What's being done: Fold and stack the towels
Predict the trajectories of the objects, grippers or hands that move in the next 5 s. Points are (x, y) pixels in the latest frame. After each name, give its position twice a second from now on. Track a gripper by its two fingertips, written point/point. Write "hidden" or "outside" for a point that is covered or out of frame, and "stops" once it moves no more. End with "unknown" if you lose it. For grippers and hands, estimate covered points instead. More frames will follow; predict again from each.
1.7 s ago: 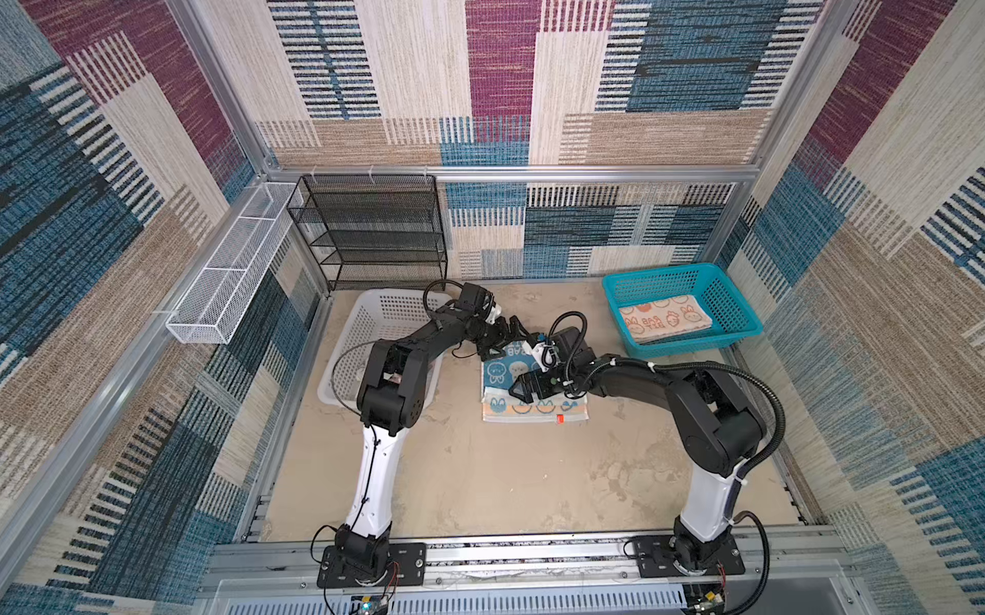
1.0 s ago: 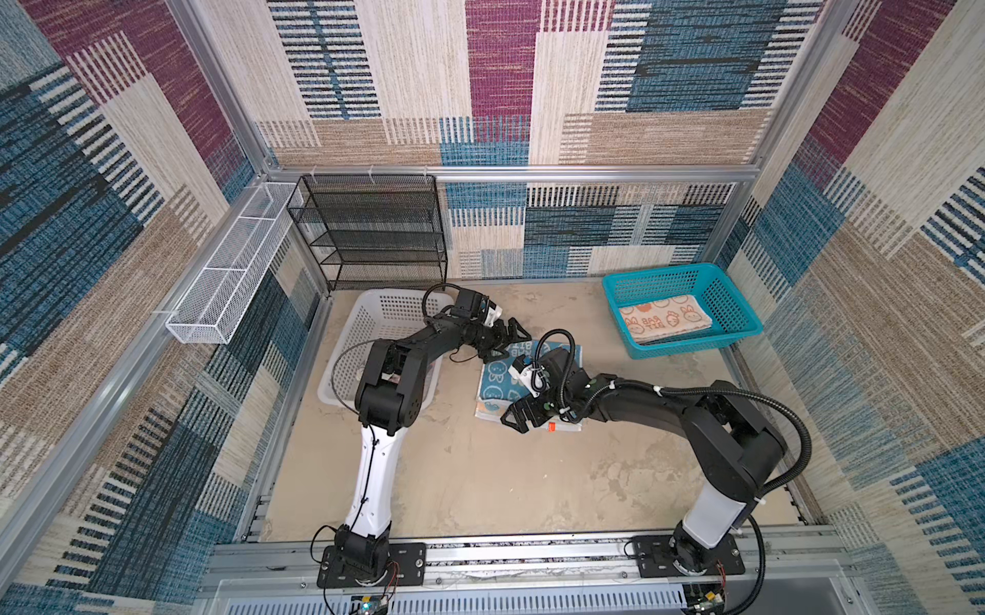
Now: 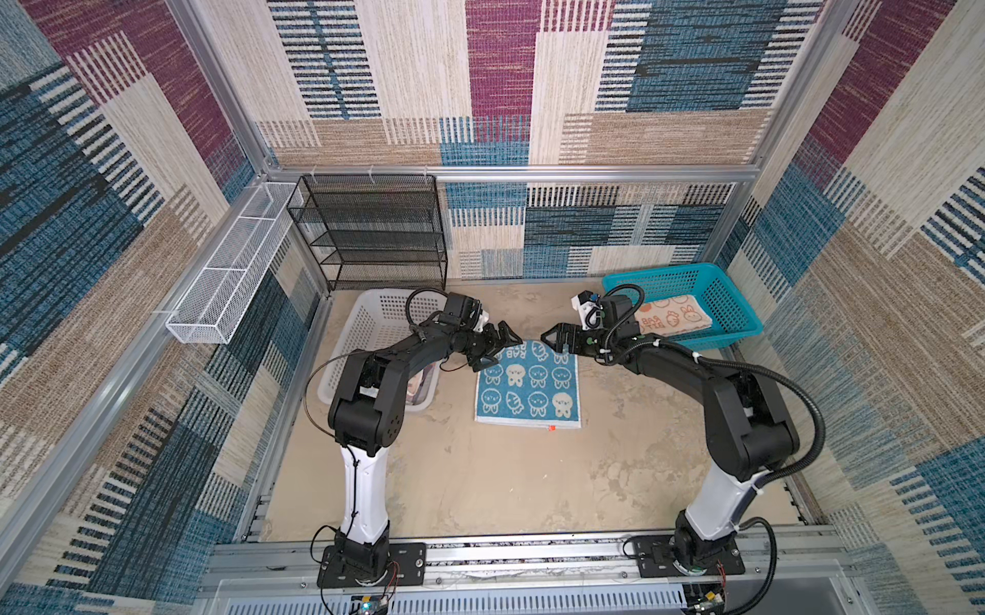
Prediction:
blue rabbit-pattern towel: (528, 384) (533, 387) (543, 397) (544, 399) (537, 397) stops
robot's left gripper: (498, 360)/(522, 341) (497, 381)/(521, 363) (505, 395)/(531, 380) (505, 364)/(534, 350) (495, 369)/(524, 358) (480, 361)/(511, 353) (470, 344)/(503, 341) (466, 327)/(501, 327) (468, 327)/(501, 324) (477, 350)/(507, 345) (477, 359)/(504, 354)
robot's right gripper: (541, 337)/(566, 341) (534, 339)/(556, 346) (539, 343)/(561, 348) (541, 331)/(562, 336) (541, 344)/(562, 351) (541, 346)/(562, 351) (552, 333)/(579, 336) (563, 347)/(581, 348) stops

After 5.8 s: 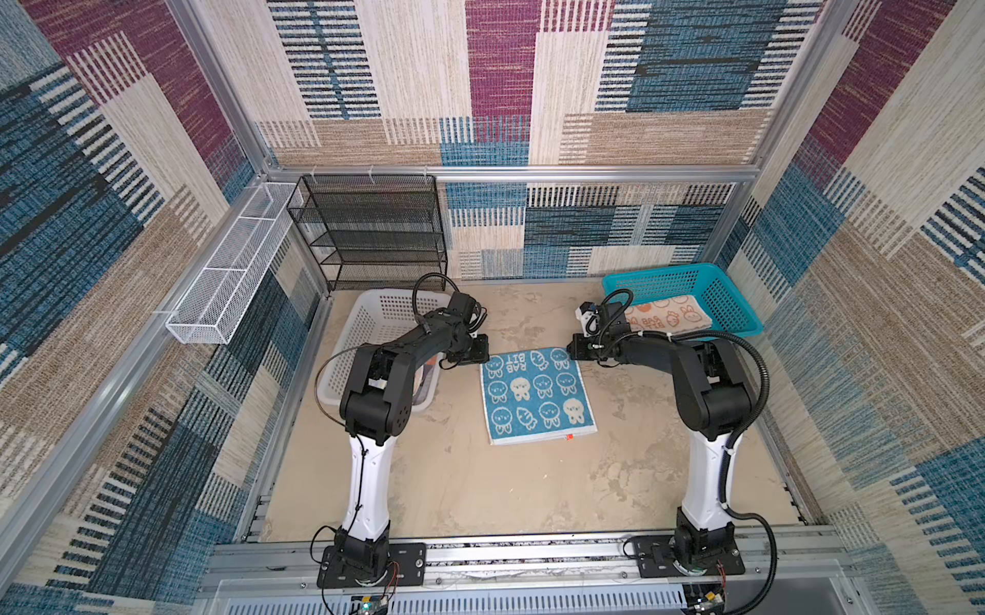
robot's left gripper: (478, 360)/(490, 359) (483, 360)/(485, 360) (484, 347)/(485, 347) (477, 374)/(478, 374) (473, 413)/(474, 413) (479, 402)/(480, 402) (479, 417)/(480, 417) (462, 398)/(498, 399) (485, 399)/(519, 397) (483, 427)/(516, 423) (481, 403)/(517, 403)
robot's right gripper: (568, 349)/(569, 349) (567, 349)/(568, 349) (575, 350)/(576, 350) (578, 382)/(579, 382) (572, 415)/(573, 415) (576, 393)/(577, 393) (577, 411)/(578, 412) (563, 393)/(591, 396) (555, 400)/(576, 406) (555, 415)/(576, 422) (567, 408)/(594, 415)

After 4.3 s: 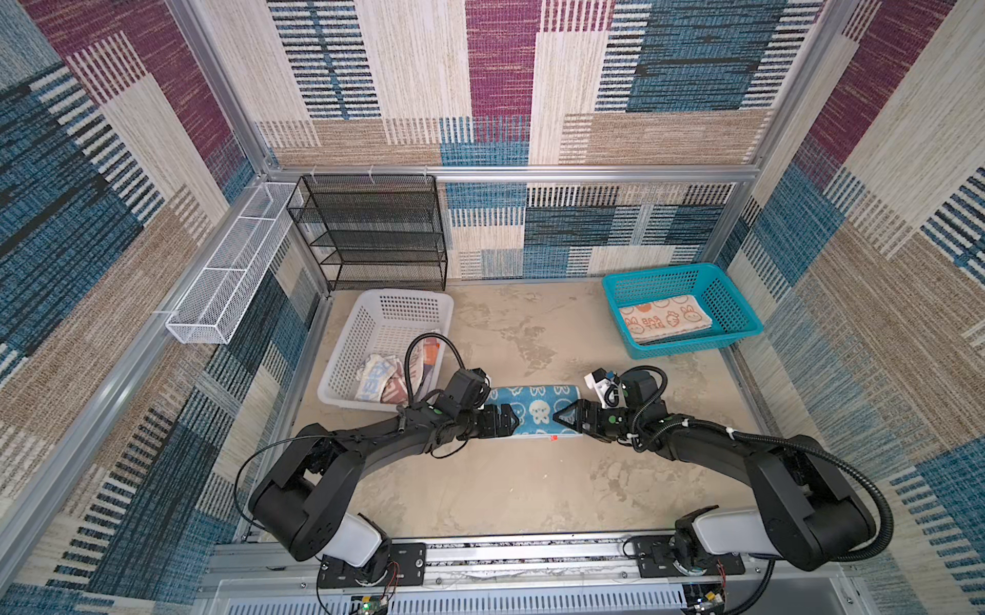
blue rabbit-pattern towel: (529, 411) (529, 411) (529, 411) (534, 402) (552, 367) (585, 321) (617, 300) (635, 308) (650, 314) stops
robot's left gripper: (485, 426)/(518, 422) (481, 398)/(517, 397) (484, 413)/(519, 413) (485, 410)/(519, 410) (493, 363)/(531, 373) (535, 287)/(571, 304) (556, 288)/(589, 308) (572, 293)/(604, 313) (580, 296)/(612, 317) stops
robot's right gripper: (554, 417)/(574, 425) (565, 396)/(591, 402) (560, 408)/(579, 411) (565, 412)/(569, 412) (579, 360)/(581, 360) (604, 304)/(607, 304) (637, 287)/(639, 287) (671, 304)/(674, 304) (677, 302)/(679, 301) (679, 300)/(681, 299) (686, 284)/(688, 283)

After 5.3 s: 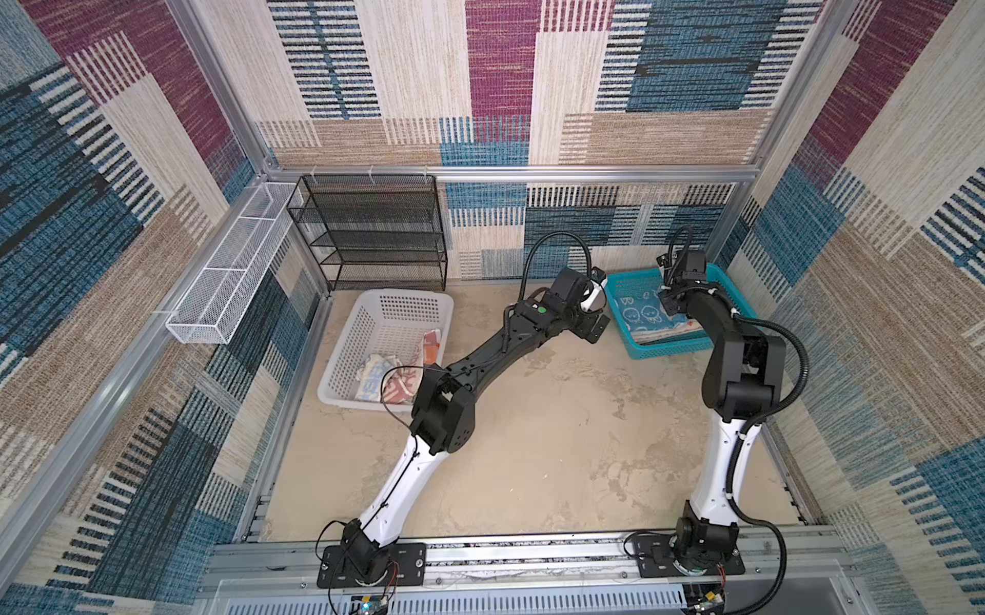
multicolour striped lettered towel: (399, 374) (399, 374) (399, 374) (399, 374) (399, 374) (399, 376) (399, 378) (402, 368) (451, 314) (549, 338) (564, 390)
robot's left gripper: (576, 303)/(607, 324) (575, 307)/(606, 328) (570, 304)/(601, 325) (528, 296)/(565, 319) (392, 342)/(436, 343) (366, 390)/(405, 376) (368, 396)/(392, 385) (386, 359)/(388, 358) (451, 291)/(453, 290) (551, 293)/(552, 293) (522, 373)/(538, 370)
robot's right gripper: (682, 297)/(685, 296) (682, 299)/(703, 292) (680, 280)/(721, 278) (622, 281)/(658, 287) (487, 295)/(520, 290) (442, 330)/(475, 316) (458, 327)/(492, 316) (467, 330)/(501, 317) (506, 309)/(546, 298) (606, 290)/(654, 292) (585, 342)/(625, 343)

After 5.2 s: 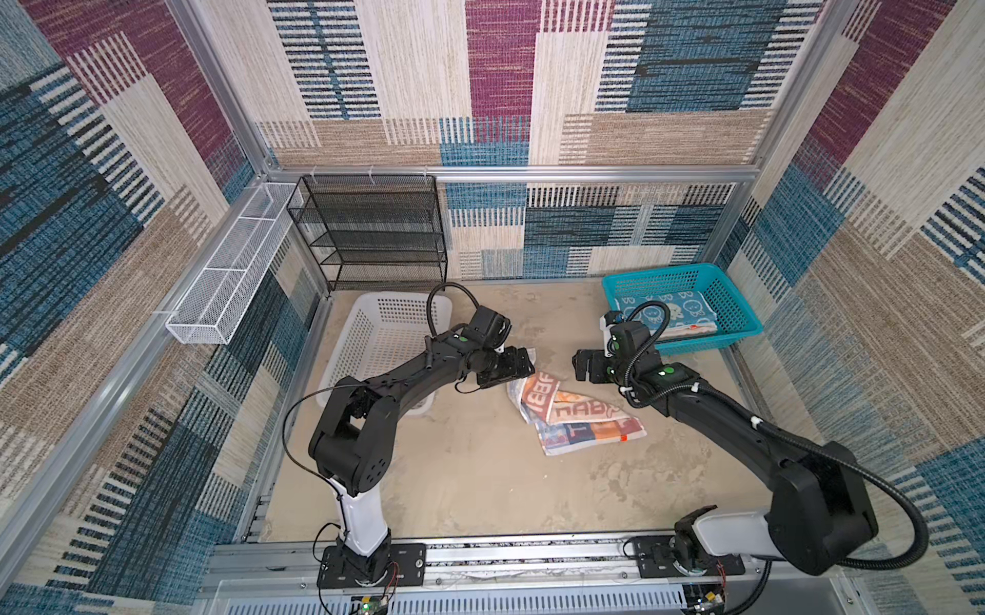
multicolour striped lettered towel: (569, 411) (569, 411) (569, 411) (578, 406) (593, 409) (600, 409) (600, 409) (598, 408) (596, 409) (594, 409) (585, 414)
robot's left gripper: (505, 378)/(534, 370) (496, 366)/(527, 356) (490, 369)/(521, 359) (495, 364)/(526, 353) (517, 368)/(549, 359) (558, 378)/(592, 374) (545, 396)/(579, 392) (528, 386)/(562, 381) (565, 378)/(599, 373) (555, 402)/(588, 397) (544, 411)/(576, 402)
robot's right gripper: (574, 359)/(612, 359) (546, 373)/(572, 376) (552, 374)/(554, 375) (566, 361)/(567, 361) (596, 401)/(615, 404) (616, 399)/(635, 407) (605, 403)/(613, 407) (598, 394)/(604, 397) (601, 410)/(609, 414) (602, 400)/(603, 401) (587, 376)/(588, 377)

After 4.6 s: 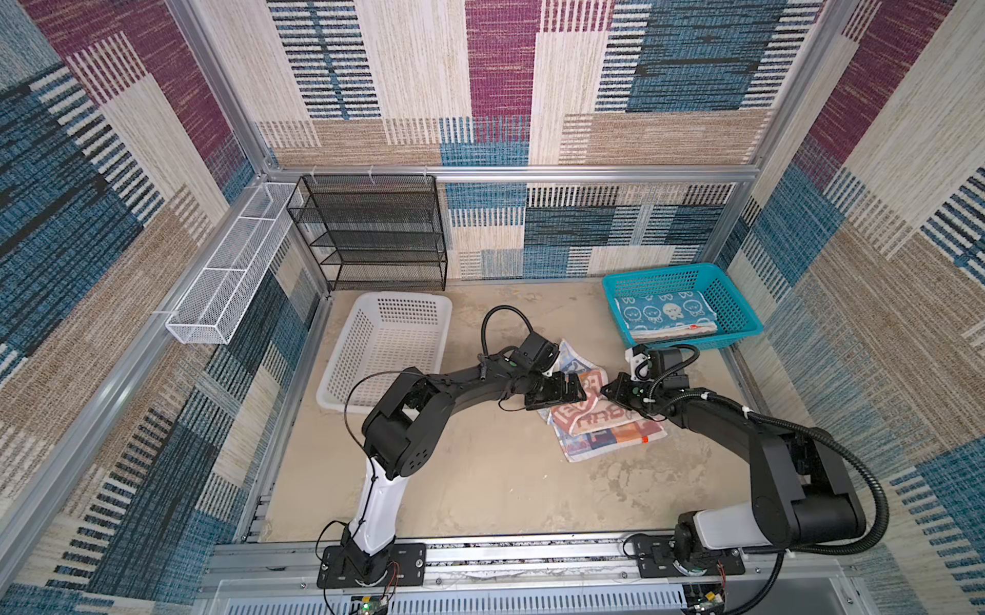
multicolour striped lettered towel: (594, 409) (583, 415) (581, 414) (579, 414) (578, 412) (577, 408) (572, 373) (565, 329) (559, 359) (543, 379) (532, 372)
robot's left gripper: (553, 405)/(586, 399) (535, 392)/(567, 382) (505, 352)/(537, 349) (514, 356)/(539, 354) (520, 353)/(537, 352) (526, 349)/(528, 349) (507, 269)/(509, 269) (492, 236)/(494, 236) (493, 279)/(496, 281) (491, 280)/(493, 281) (498, 289)/(500, 289)
robot's right gripper: (601, 389)/(603, 390) (581, 374)/(582, 374) (582, 371)/(584, 371) (582, 373)/(584, 373) (582, 373)/(584, 374) (583, 371)/(585, 371) (591, 292)/(593, 292) (629, 250)/(631, 250) (659, 283)/(660, 282) (600, 290)/(602, 290) (579, 289)/(581, 289)

